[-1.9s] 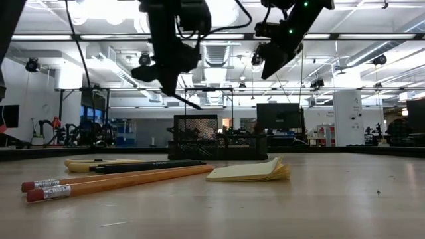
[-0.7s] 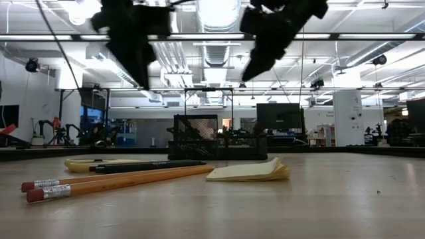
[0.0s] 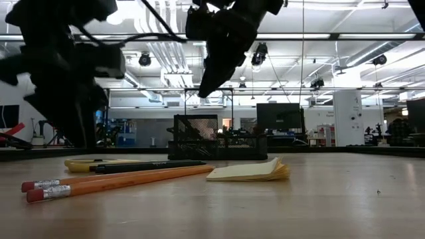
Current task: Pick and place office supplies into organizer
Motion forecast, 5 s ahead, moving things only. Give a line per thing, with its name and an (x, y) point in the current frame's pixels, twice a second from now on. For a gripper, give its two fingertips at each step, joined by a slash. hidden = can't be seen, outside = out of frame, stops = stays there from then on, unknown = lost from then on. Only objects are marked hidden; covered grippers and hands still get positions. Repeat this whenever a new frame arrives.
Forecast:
yellow-handled scissors: (113, 165) (111, 165) (113, 152) (124, 117) (155, 87) (180, 97) (186, 113) (187, 119) stops
orange pencil: (113, 178) (112, 178) (109, 178) (103, 179) stops
yellow sticky note pad: (249, 171) (250, 171) (253, 172) (258, 172) stops
robot's left gripper: (94, 145)/(85, 144) (94, 171)/(85, 176) (96, 172)/(93, 174) (111, 122)/(108, 124) (147, 65)/(145, 67) (172, 78)/(168, 81) (181, 85)/(174, 91) (155, 67)/(153, 72) (108, 87)/(103, 84) (88, 101)/(82, 97) (87, 116)/(81, 111)
robot's right gripper: (201, 92)/(200, 97) (203, 93)/(202, 97) (213, 106)/(210, 109) (209, 98)/(209, 98) (235, 44)/(242, 42) (260, 42)/(269, 41) (259, 43)/(268, 43) (256, 59)/(259, 63) (213, 90)/(214, 97) (206, 145)/(208, 149) (200, 165)/(201, 165)

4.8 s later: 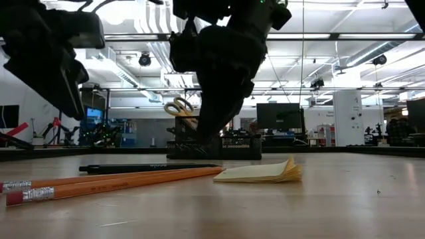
robot's left gripper: (82, 116)/(76, 113) (89, 119)/(84, 113) (91, 134)/(87, 128) (95, 160)/(91, 157) (95, 161)/(92, 157) (98, 155)/(95, 150) (113, 136)/(109, 134) (97, 147)/(89, 145) (103, 162)/(96, 163) (105, 170)/(98, 174) (108, 172)/(106, 173)
robot's right gripper: (199, 143)/(200, 145) (197, 167)/(198, 167) (192, 150)/(192, 150) (192, 153)/(192, 153) (194, 168)/(194, 167) (194, 169)/(194, 169) (199, 176)/(199, 176) (194, 176)/(194, 175) (193, 175)/(193, 175) stops

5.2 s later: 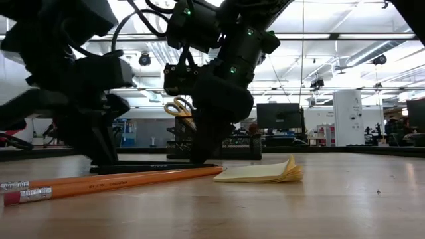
black pen: (145, 164) (171, 128) (178, 76) (186, 89) (194, 103) (200, 116) (202, 123) stops
yellow sticky note pad: (259, 173) (259, 173) (259, 173) (259, 173) (259, 173) (259, 173) (259, 173) (266, 173) (281, 174) (297, 175) (309, 176)
robot's left gripper: (111, 167)/(110, 168) (137, 124)/(137, 125) (157, 69)/(157, 70) (171, 77)/(170, 77) (184, 98)/(183, 99) (194, 98)/(189, 101) (178, 81)/(173, 87) (143, 71)/(144, 63) (123, 101)/(122, 93) (112, 143)/(110, 141) (104, 158)/(100, 157)
robot's right gripper: (192, 167)/(192, 167) (213, 130)/(213, 130) (267, 122)/(267, 121) (292, 136)/(294, 134) (289, 136)/(291, 134) (275, 135)/(277, 133) (237, 142)/(238, 142) (208, 147)/(208, 148) (214, 172)/(214, 172) (212, 176)/(212, 176) (203, 173)/(203, 173)

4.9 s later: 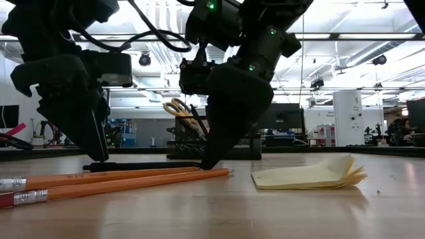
black pen: (145, 167) (155, 166) (163, 165) (162, 165) (161, 165) (160, 165) (159, 164) (158, 163) (156, 163) (151, 160) (148, 144)
robot's left gripper: (105, 157)/(100, 156) (100, 163)/(95, 163) (98, 165)/(93, 166) (100, 165)/(96, 165) (102, 164)/(97, 165) (105, 163)/(100, 164) (107, 162)/(101, 163) (120, 154)/(115, 157) (119, 164)/(109, 166) (119, 168)/(117, 168) (120, 135)/(119, 136)
robot's right gripper: (204, 173)/(204, 173) (201, 177)/(201, 176) (218, 173)/(218, 172) (218, 171)/(217, 169) (208, 165)/(209, 164) (203, 167)/(204, 167) (201, 172)/(201, 172) (206, 178)/(206, 178) (200, 177)/(201, 176) (192, 171)/(192, 171) (206, 146)/(208, 147)

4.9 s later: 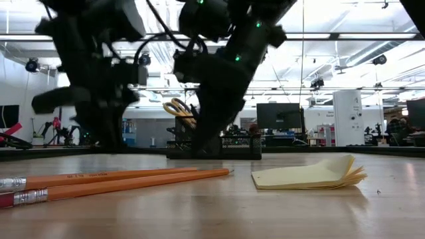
black pen: (203, 126) (203, 126) (203, 126) (208, 125) (214, 124) stops
black pen: (143, 151) (164, 118) (184, 96) (192, 109) (196, 118) (196, 127) stops
orange pencil: (114, 186) (114, 186) (114, 186) (114, 186) (114, 186) (114, 186) (114, 186) (114, 185) (113, 182) (116, 178) (126, 175)
orange pencil: (96, 177) (96, 177) (96, 177) (96, 177) (96, 177) (96, 177) (96, 177) (95, 177) (92, 177) (88, 174) (85, 169)
robot's left gripper: (119, 148)/(118, 149) (159, 72)/(158, 73) (174, 80)/(173, 80) (188, 105)/(187, 106) (196, 96)/(189, 101) (159, 76)/(153, 79) (129, 72)/(127, 66) (123, 67)/(123, 66) (100, 163)/(100, 163) (52, 189)/(52, 189) (61, 138)/(62, 138)
robot's right gripper: (193, 150)/(194, 151) (264, 106)/(266, 106) (286, 101)/(289, 101) (287, 101)/(288, 101) (289, 105)/(290, 105) (284, 118)/(273, 115) (258, 150)/(256, 149) (250, 147)/(250, 147) (231, 151)/(231, 151) (230, 148)/(229, 148) (190, 158)/(190, 158)

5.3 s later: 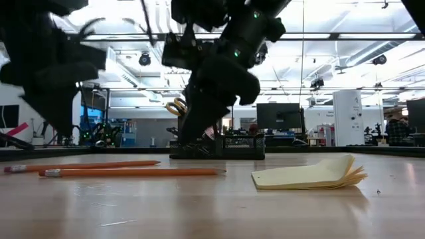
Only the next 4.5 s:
orange pencil: (132, 173) (132, 173) (132, 173) (132, 173) (135, 172) (142, 171) (123, 173) (123, 174) (129, 174) (134, 175)
robot's left gripper: (68, 135)/(68, 135) (71, 157)/(72, 157) (85, 151)/(85, 151) (96, 139)/(96, 139) (87, 132)/(87, 132) (86, 133)/(86, 133) (86, 134)/(86, 134) (85, 135)/(85, 134) (88, 134)/(88, 134) (92, 131)/(92, 131)
robot's right gripper: (178, 144)/(178, 144) (157, 118)/(157, 118) (216, 146)/(216, 146) (225, 147)/(225, 147) (216, 169)/(216, 169) (218, 163)/(218, 163) (218, 169)/(217, 169) (193, 146)/(193, 146) (187, 146)/(187, 146) (183, 155)/(181, 153)

